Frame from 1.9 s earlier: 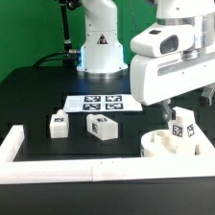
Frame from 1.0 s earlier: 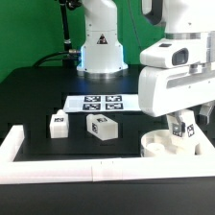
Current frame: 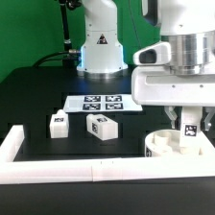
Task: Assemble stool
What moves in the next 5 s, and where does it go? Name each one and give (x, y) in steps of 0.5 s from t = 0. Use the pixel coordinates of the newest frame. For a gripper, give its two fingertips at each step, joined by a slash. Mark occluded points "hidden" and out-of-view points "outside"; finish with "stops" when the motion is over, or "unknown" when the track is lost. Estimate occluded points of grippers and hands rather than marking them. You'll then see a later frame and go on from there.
white stool leg: (190, 128) (191, 129) (193, 130) (196, 132) (195, 133) (194, 134) stops
gripper: (182, 128)/(201, 129) (180, 128)/(197, 130) (182, 128)/(192, 133) (187, 128)/(187, 134) (191, 128)/(183, 135) (194, 130)/(180, 134) (197, 128)/(176, 135) (200, 109)/(187, 114) (194, 107)/(201, 108) (189, 110)/outside (184, 111)/outside

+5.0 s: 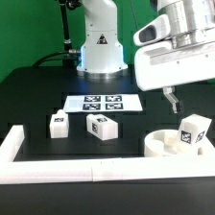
white stool leg: (193, 134) (193, 134) (193, 134) (193, 134) (193, 134) (191, 134) (186, 135) (180, 137) stops
round white stool seat: (171, 148) (171, 148) (171, 148) (171, 148) (171, 148) (171, 146) (170, 143) (171, 146) stops
gripper: (184, 111)/outside (187, 111)/outside (187, 120)/outside (181, 124)/(206, 118) (187, 128)/(213, 119) (185, 131)/(207, 125) (180, 130)/(199, 128) (167, 130)/(188, 131) (160, 129)/(198, 131) (164, 111)/(205, 112) (160, 111)/(200, 111)

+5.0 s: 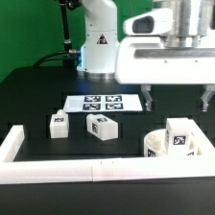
gripper: (160, 111)/(200, 111) (127, 101)/(164, 100) (110, 115)/(143, 110) (100, 116)/(131, 111) (97, 114)/(131, 110) (99, 111)/(133, 110) (97, 110)/(131, 109) (98, 117)/(130, 113) (97, 123)/(128, 118) (92, 127)/(122, 123) (92, 126)/(122, 123)

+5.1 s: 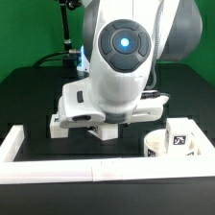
white stool leg: (102, 127) (103, 126) (105, 125) (107, 124) (120, 103) (132, 90) (139, 90) (143, 89) (148, 91) (153, 102) (152, 102)
gripper: (92, 126)/(122, 124) (96, 127)/(118, 125) (100, 127)/(115, 125) (100, 127)/(115, 125) (113, 100)/(129, 99) (121, 91)/(137, 90) (135, 83)/(152, 82) (135, 83)/(152, 83) (136, 79)/(154, 79) (147, 87)/(164, 88) (140, 87)/(158, 88)

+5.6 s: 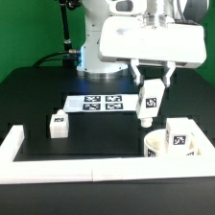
white stool leg: (178, 137) (178, 137) (178, 137) (178, 137) (178, 137) (178, 137) (178, 137) (178, 136) (178, 136) (178, 136) (174, 135)
white stool leg: (150, 101) (161, 107) (158, 101) (153, 97) (153, 101) (155, 108) (157, 111) (159, 114) stops
gripper: (144, 86)/(161, 87) (157, 93)/(174, 94) (157, 87)/(174, 89) (146, 80)/(163, 81) (148, 84)/(165, 86) (149, 92)/(166, 94) (151, 96)/(168, 97) (154, 98)/(170, 100) stops

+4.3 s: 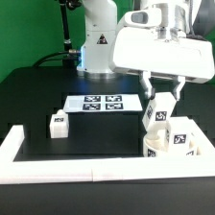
white stool leg: (178, 136) (176, 135) stops
white stool leg: (159, 115) (159, 114) (159, 116) (159, 120) (159, 119) stops
gripper: (154, 99)/(170, 101) (154, 99)/(171, 101) (153, 99)/(169, 100) (156, 104)/(172, 106) (153, 106)/(172, 108) (146, 105)/(178, 109) (146, 106)/(178, 109) (147, 89)/(181, 89) (148, 76)/(183, 70) (144, 80)/(179, 76) (144, 84)/(172, 77)

